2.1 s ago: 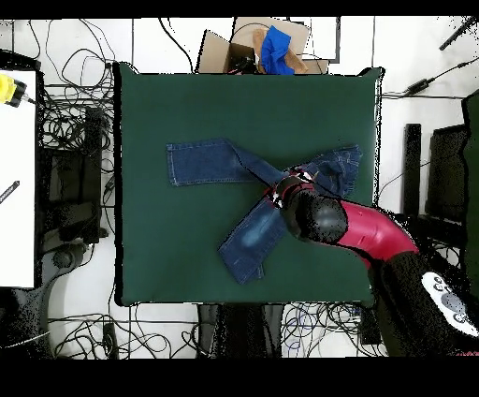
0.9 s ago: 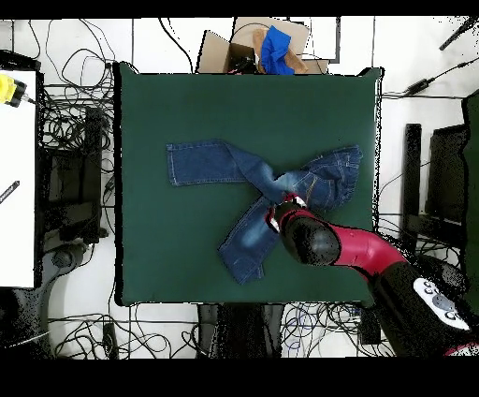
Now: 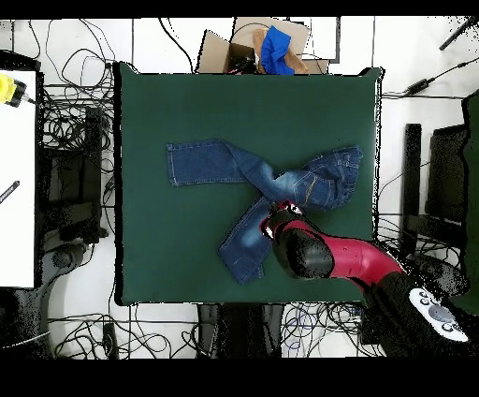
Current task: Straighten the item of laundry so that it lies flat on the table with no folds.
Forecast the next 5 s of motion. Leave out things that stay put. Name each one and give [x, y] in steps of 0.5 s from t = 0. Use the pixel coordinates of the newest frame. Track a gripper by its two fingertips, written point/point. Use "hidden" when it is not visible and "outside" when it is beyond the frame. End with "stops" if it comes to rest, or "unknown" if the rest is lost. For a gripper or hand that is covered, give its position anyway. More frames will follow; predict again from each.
gripper: [269, 206]/[269, 206] [269, 204]/[269, 204] [274, 202]/[274, 202] [285, 198]/[288, 195] [290, 185]/[301, 173] [295, 172]/[306, 161] [292, 166]/[303, 154] [287, 175]/[296, 163] [284, 178]/[292, 166] [287, 182]/[294, 170] [284, 180]/[290, 169]

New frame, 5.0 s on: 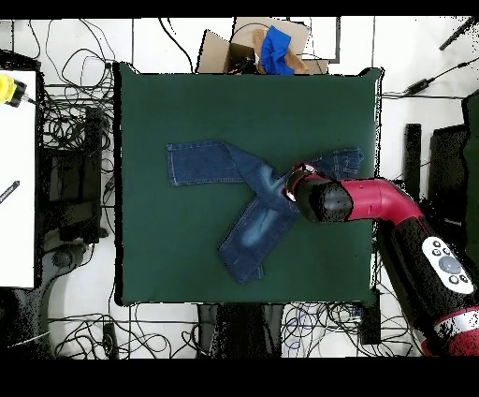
blue denim jeans: [266, 196] [266, 196] [266, 196] [266, 196] [266, 196] [266, 196] [266, 196] [270, 200] [279, 210] [282, 214] [282, 213]
gripper: [285, 178]/[289, 171] [287, 175]/[287, 175] [288, 175]/[288, 175] [287, 177]/[287, 177] [286, 183]/[291, 173] [286, 185]/[293, 173] [287, 185]/[293, 173] [295, 196]/[302, 184] [312, 224]/[319, 211] [308, 234]/[315, 222] [308, 232]/[315, 220]

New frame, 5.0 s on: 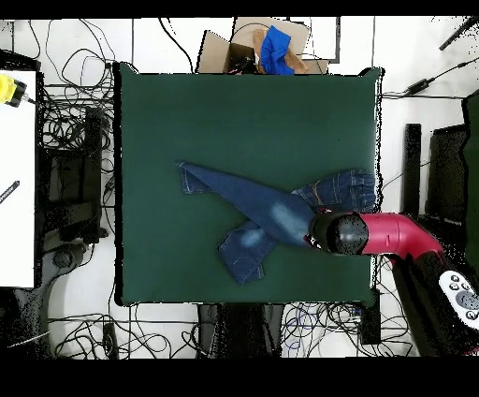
gripper: [308, 232]/[315, 220] [312, 236]/[319, 224] [337, 259]/[346, 246] [350, 268]/[358, 255] [324, 263]/[333, 251] [292, 243]/[301, 232] [276, 249]/[284, 238] [275, 247]/[283, 236] [273, 249]/[282, 238] [276, 247]/[284, 237] [277, 233]/[287, 223]

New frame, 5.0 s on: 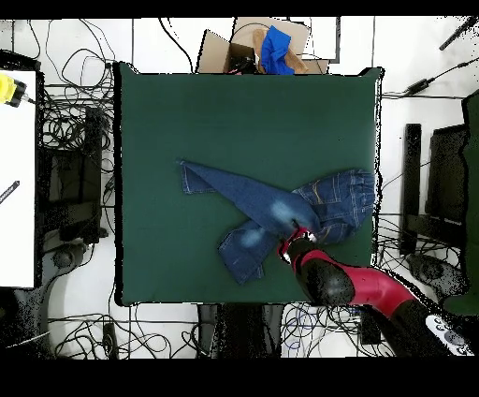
gripper: [277, 233]/[287, 223] [272, 217]/[282, 207] [273, 210]/[283, 200] [268, 211]/[279, 201] [245, 235]/[251, 223] [267, 253]/[271, 240] [293, 242]/[299, 229] [316, 251]/[323, 239] [310, 250]/[316, 238] [310, 251]/[316, 239] [317, 243]/[325, 232]

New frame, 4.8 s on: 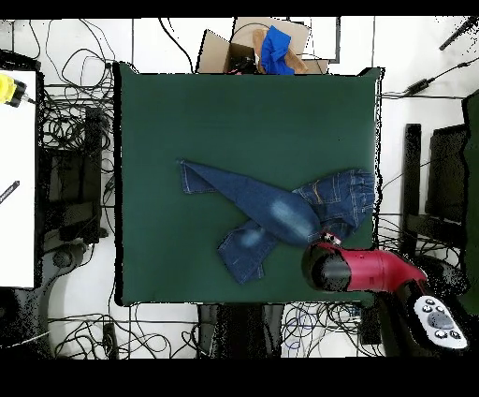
blue denim jeans: [282, 213] [283, 213] [283, 213] [283, 213] [282, 212] [282, 212] [282, 212] [272, 207] [257, 215] [241, 243] [235, 247]
gripper: [314, 248]/[321, 236] [318, 237]/[327, 227] [319, 236]/[328, 226] [319, 236]/[328, 226] [326, 227]/[326, 227] [326, 227]/[326, 227] [326, 227]/[326, 227] [306, 225]/[306, 225] [275, 244]/[275, 244] [248, 289]/[248, 289] [242, 294]/[242, 294]

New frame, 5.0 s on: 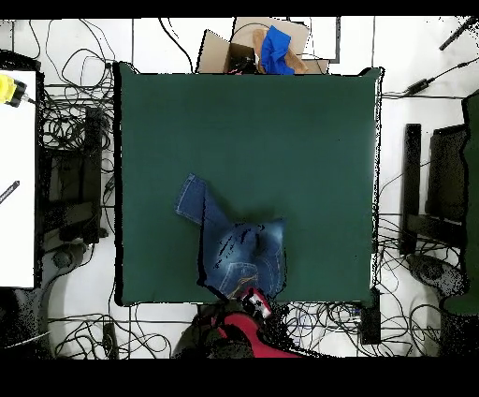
blue denim jeans: [234, 247] [237, 241] [240, 236] [246, 232] [247, 227] [247, 226] [247, 225] [248, 224] [250, 223] [253, 219] [255, 211]
gripper: [242, 293]/[242, 293] [252, 282]/[252, 282] [264, 273]/[264, 273] [271, 265]/[271, 265] [275, 245]/[275, 245] [270, 222]/[270, 222] [265, 216]/[265, 216] [271, 216]/[271, 216] [271, 211]/[271, 211] [274, 206]/[274, 206] [282, 184]/[282, 184]

